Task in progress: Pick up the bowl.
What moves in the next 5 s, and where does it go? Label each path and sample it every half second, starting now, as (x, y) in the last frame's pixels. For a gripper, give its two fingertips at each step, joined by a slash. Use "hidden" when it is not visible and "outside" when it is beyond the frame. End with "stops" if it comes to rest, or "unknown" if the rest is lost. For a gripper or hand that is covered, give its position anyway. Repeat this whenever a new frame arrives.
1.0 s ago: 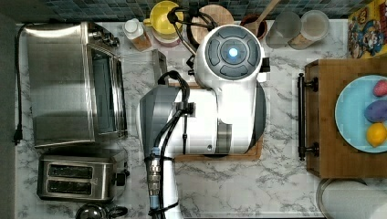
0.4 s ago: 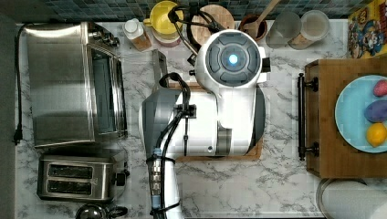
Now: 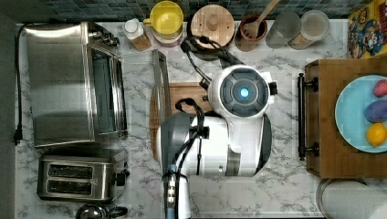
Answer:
black bowl: (215, 134) (215, 134) (215, 134) (215, 134) (215, 134) (215, 134) (215, 134) (214, 134) (213, 133) (210, 130) (206, 117)
gripper: (224, 97)/(219, 94) (241, 128)/(235, 124) (257, 142)/(243, 132) (258, 141)/(243, 133) (255, 146)/(241, 138) (254, 149)/(240, 141) (247, 151)/(232, 145) (242, 148)/(229, 143) (239, 145)/(235, 144) (234, 145)/(230, 143) (235, 132)/(230, 129)

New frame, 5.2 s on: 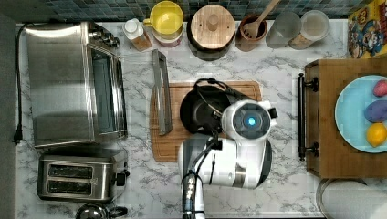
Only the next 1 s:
black bowl: (204, 110) (191, 100) (184, 100)
gripper: (233, 125)/(228, 122) (222, 103)/(217, 102) (215, 106)/(210, 105)

